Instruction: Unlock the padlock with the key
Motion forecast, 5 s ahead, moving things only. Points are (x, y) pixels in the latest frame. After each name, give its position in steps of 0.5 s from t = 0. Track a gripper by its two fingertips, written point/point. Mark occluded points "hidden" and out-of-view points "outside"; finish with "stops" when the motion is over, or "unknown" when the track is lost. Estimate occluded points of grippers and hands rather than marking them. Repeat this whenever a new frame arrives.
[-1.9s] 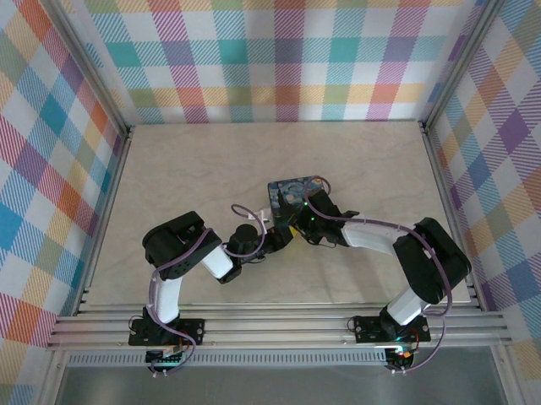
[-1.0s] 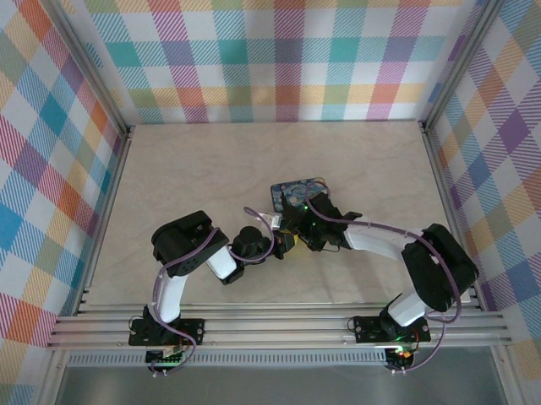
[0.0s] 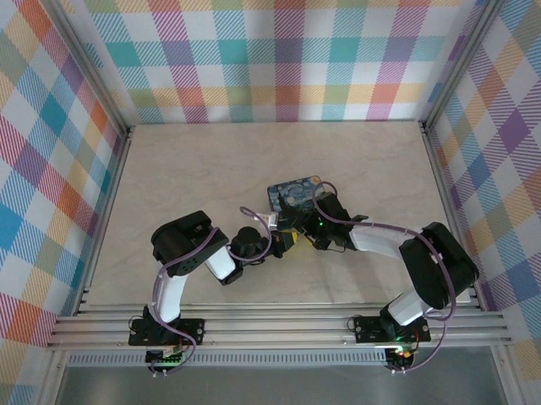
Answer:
blue Starry Night tin box: (297, 202) (294, 203) (294, 203) (293, 203) (290, 203) (288, 202) (288, 202) (287, 205) (286, 209) stops
robot's left gripper: (295, 233)/(295, 233) (294, 232)/(294, 232) (287, 236)/(291, 236) (282, 233)/(287, 232) (282, 235)/(286, 234) (286, 233)/(289, 233) (286, 234)/(288, 233) (287, 237)/(287, 237) (285, 241)/(285, 241) (281, 242)/(281, 242) (282, 245)/(282, 245)
robot's right gripper: (296, 227)/(306, 236) (297, 226)/(301, 229) (299, 226)/(303, 230) (291, 229)/(295, 232) (287, 228)/(291, 231) (287, 227)/(291, 231) (285, 227)/(289, 231) (286, 231)/(289, 235) (283, 234)/(294, 243) (285, 232)/(297, 241) (284, 239)/(292, 245)

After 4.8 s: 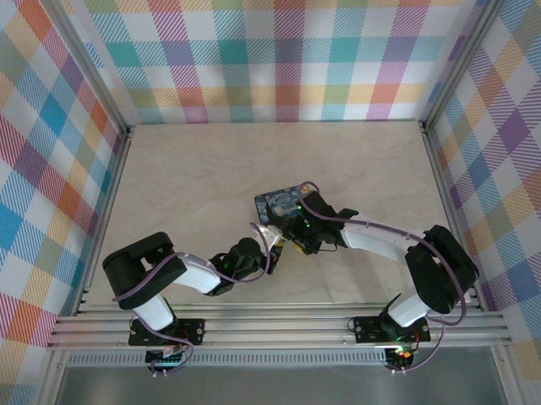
small silver keys: hidden hidden hidden hidden (292, 238) (303, 230) (321, 226) (339, 222) (357, 218) hidden hidden
robot's left gripper: (282, 243)/(282, 243) (283, 245)/(283, 245) (279, 242)/(285, 247) (273, 238)/(281, 245) (264, 235)/(274, 242) (246, 226)/(264, 236) (245, 214)/(265, 222) (245, 223)/(265, 230) (226, 208)/(256, 215) (185, 188)/(216, 188) (170, 202)/(200, 202)
robot's right gripper: (283, 236)/(294, 245) (286, 241)/(288, 243) (287, 242)/(288, 243) (295, 239)/(295, 239) (295, 227)/(295, 227) (307, 221)/(307, 221) (338, 204)/(338, 204) (356, 211)/(360, 211) (354, 191)/(383, 195) (361, 211)/(390, 212) (358, 199)/(387, 200)

